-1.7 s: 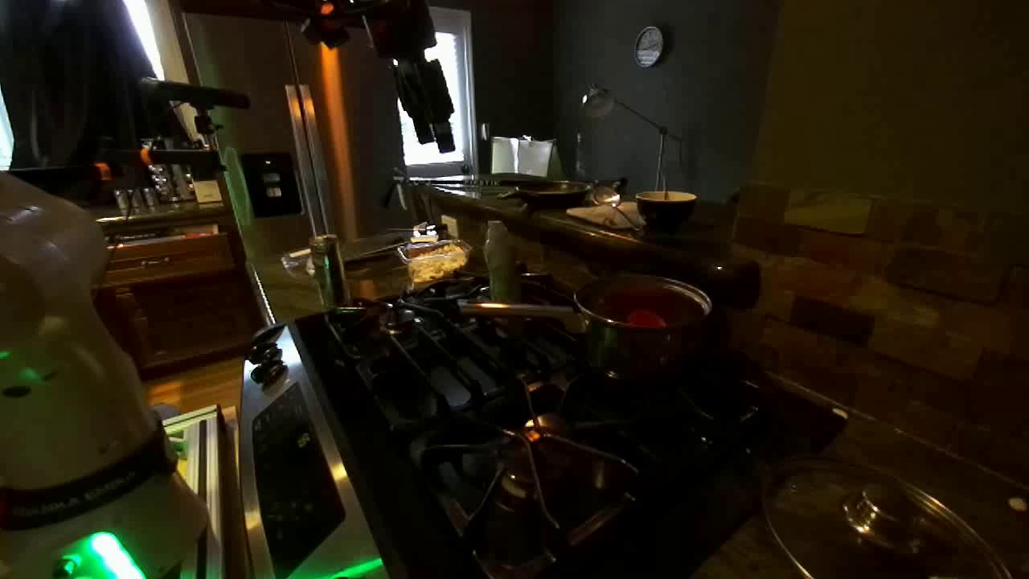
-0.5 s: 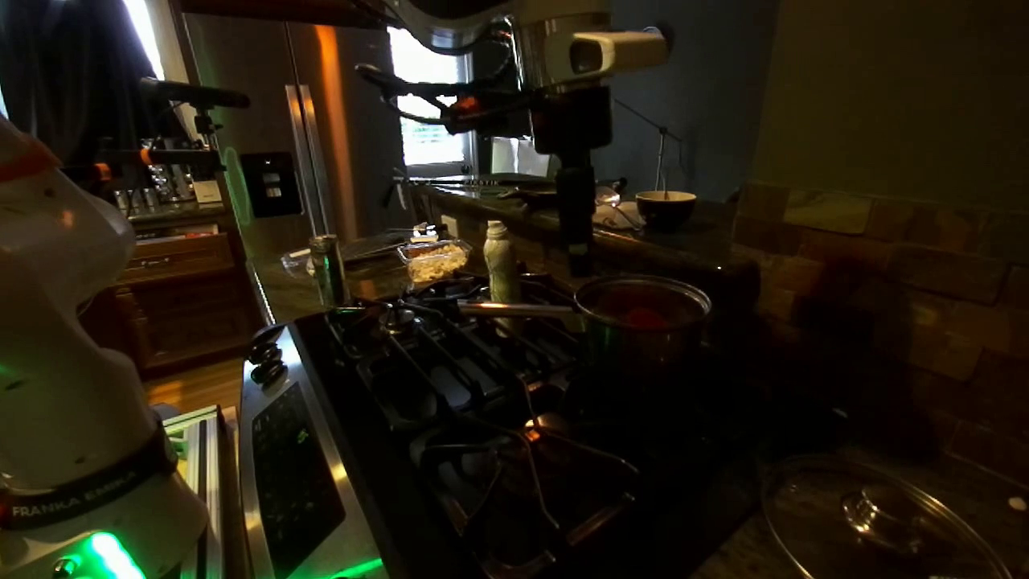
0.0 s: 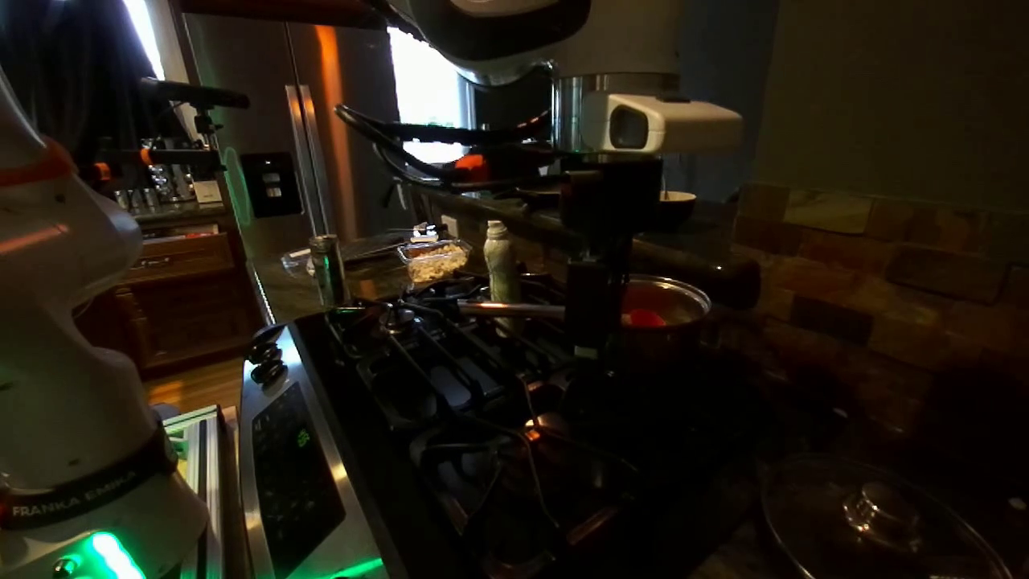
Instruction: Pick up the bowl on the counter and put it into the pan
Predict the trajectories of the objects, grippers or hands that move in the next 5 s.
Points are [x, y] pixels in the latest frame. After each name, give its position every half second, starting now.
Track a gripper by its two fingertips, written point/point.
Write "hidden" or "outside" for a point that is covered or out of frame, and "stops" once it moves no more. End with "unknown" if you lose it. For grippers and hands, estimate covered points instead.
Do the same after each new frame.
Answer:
gripper: [591, 381]/[608, 335] [596, 396]/[615, 350] [630, 536]/[653, 469] outside/[728, 519] outside/[797, 565] outside outside outside outside outside outside

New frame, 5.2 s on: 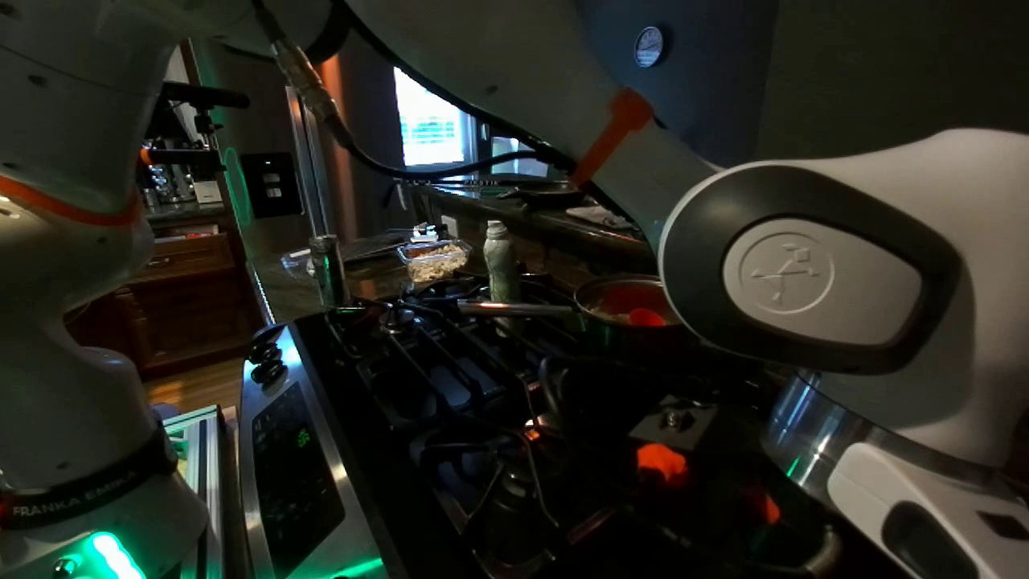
stainless steel bowl: hidden hidden hidden hidden hidden hidden [613, 310] [572, 216] [538, 136] [549, 54] [528, 20]
gripper: outside outside outside outside [578, 513]/[576, 510] [512, 453]/[511, 452] [555, 332]/[553, 332] [496, 173]/[494, 175] [484, 155]/[482, 157] [520, 81]/[518, 83] [503, 41]/[501, 42]

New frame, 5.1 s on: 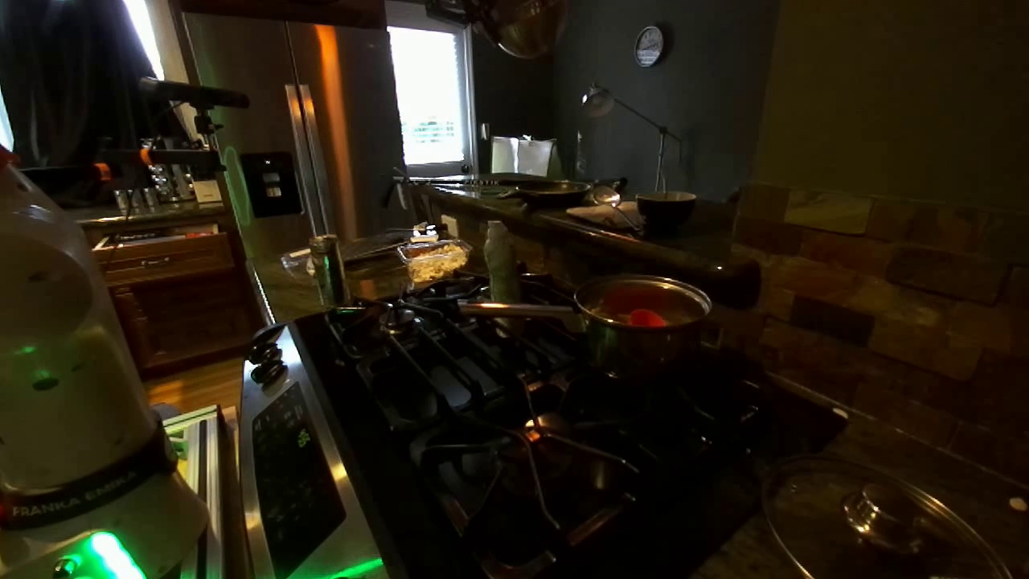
stainless steel bowl: [524, 18] [533, 10] [522, 35] [509, 63] [496, 77] [500, 97] [511, 125] [519, 130] stops
gripper: [504, 38]/[502, 40] [517, 27]/[516, 28] [510, 57]/[509, 58] [504, 67]/[503, 68] [492, 69]/[491, 69] [493, 78]/[493, 79] [503, 117]/[502, 117] [509, 124]/[508, 124] stops

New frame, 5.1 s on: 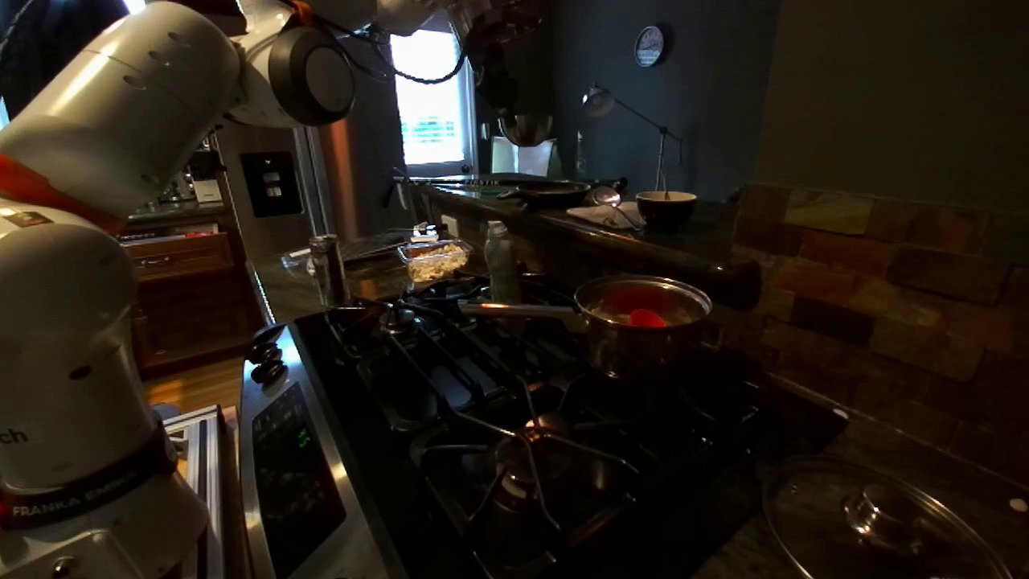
stainless steel bowl: [524, 129] [526, 127] [527, 119] [527, 118] [524, 108] [523, 127] [532, 144] [538, 152] [543, 158] stops
gripper: [516, 123]/[515, 124] [518, 122]/[517, 123] [521, 116]/[521, 117] [521, 116]/[520, 116] [519, 106]/[519, 107] [519, 127]/[518, 128] [533, 146]/[532, 147] [530, 149]/[530, 149] [531, 164]/[530, 165] [536, 175]/[535, 175] [536, 180]/[536, 181]

